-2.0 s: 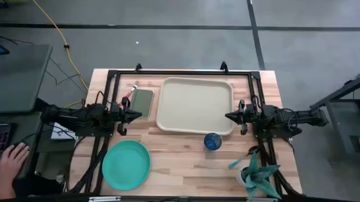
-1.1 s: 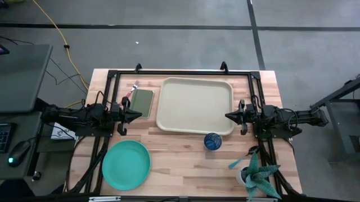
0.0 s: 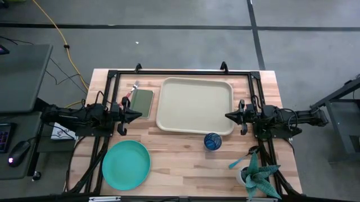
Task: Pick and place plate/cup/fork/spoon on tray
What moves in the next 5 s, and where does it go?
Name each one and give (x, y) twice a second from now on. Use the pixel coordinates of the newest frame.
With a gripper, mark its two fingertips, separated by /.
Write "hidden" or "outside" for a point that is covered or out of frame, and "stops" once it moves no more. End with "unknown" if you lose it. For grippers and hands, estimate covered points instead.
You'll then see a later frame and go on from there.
robot's left gripper: (142, 115)/(142, 115) (142, 115)/(142, 115) (142, 115)/(142, 115) (142, 115)/(142, 115) (142, 115)/(142, 115) (142, 115)/(142, 115) (142, 115)/(142, 115) (140, 113)/(140, 113) (144, 106)/(144, 109) (150, 117)/(149, 126) (142, 142)/(138, 150)

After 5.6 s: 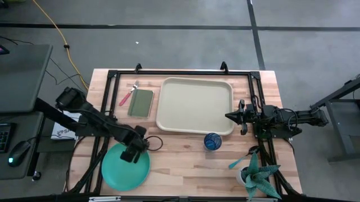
teal plate: (126, 166) (129, 166) (131, 166) (159, 140) (191, 99) (194, 103) (197, 107) stops
robot's left gripper: (139, 144)/(135, 151) (138, 145)/(136, 149) (138, 144)/(138, 144) (156, 118)/(156, 118) (179, 78)/(179, 78) (182, 89)/(182, 89) (184, 92)/(184, 92) (183, 92)/(183, 92) (181, 90)/(182, 92) (182, 78)/(186, 83) (184, 84)/(186, 90)

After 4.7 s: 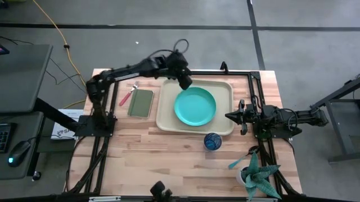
robot's left gripper: (184, 73)/(188, 77) (176, 96)/(177, 103) (160, 115)/(159, 122) stops
robot's right gripper: (225, 115)/(225, 115) (225, 115)/(225, 115) (225, 115)/(225, 115) (225, 115)/(225, 115) (225, 115)/(225, 115) (229, 106)/(229, 106) (237, 115)/(237, 115) (214, 122)/(214, 122) (208, 121)/(209, 118) (211, 136)/(214, 130) (214, 140)/(216, 133)

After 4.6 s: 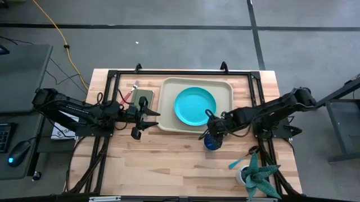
blue translucent cup: (213, 142) (213, 142) (213, 142) (213, 142) (213, 142) (214, 142) (214, 143) (211, 137) (202, 107) (219, 77) (223, 86)
robot's right gripper: (212, 136)/(215, 130) (214, 140)/(217, 134) (214, 140)/(216, 134) (213, 140)/(216, 134) (213, 139)/(216, 135) (214, 137)/(215, 136) (214, 137)/(215, 137) (216, 138)/(216, 138) (207, 100)/(207, 100) (224, 74)/(224, 74) (228, 87)/(228, 87)

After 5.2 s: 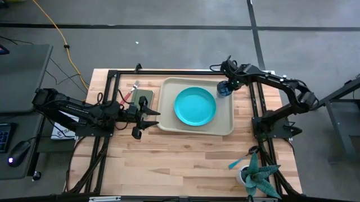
robot's right gripper: (229, 89)/(229, 89) (229, 88)/(229, 88) (229, 89)/(229, 89) (229, 90)/(229, 90) (228, 89)/(232, 88) (227, 84)/(233, 83) (223, 86)/(228, 83) (210, 109)/(213, 103) (213, 115)/(214, 108) (213, 118)/(213, 110) (213, 118)/(213, 111)

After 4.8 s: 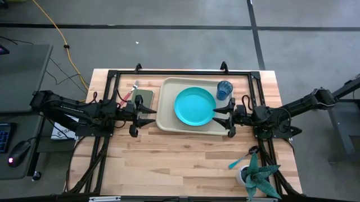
robot's left gripper: (157, 113)/(156, 120) (157, 113)/(156, 120) (157, 113)/(156, 120) (154, 99)/(156, 105) (139, 88)/(143, 91) (132, 88)/(137, 90) (128, 89)/(133, 92) (129, 91)/(133, 93) (129, 91)/(134, 93) (131, 86)/(135, 88) (137, 84)/(140, 84)

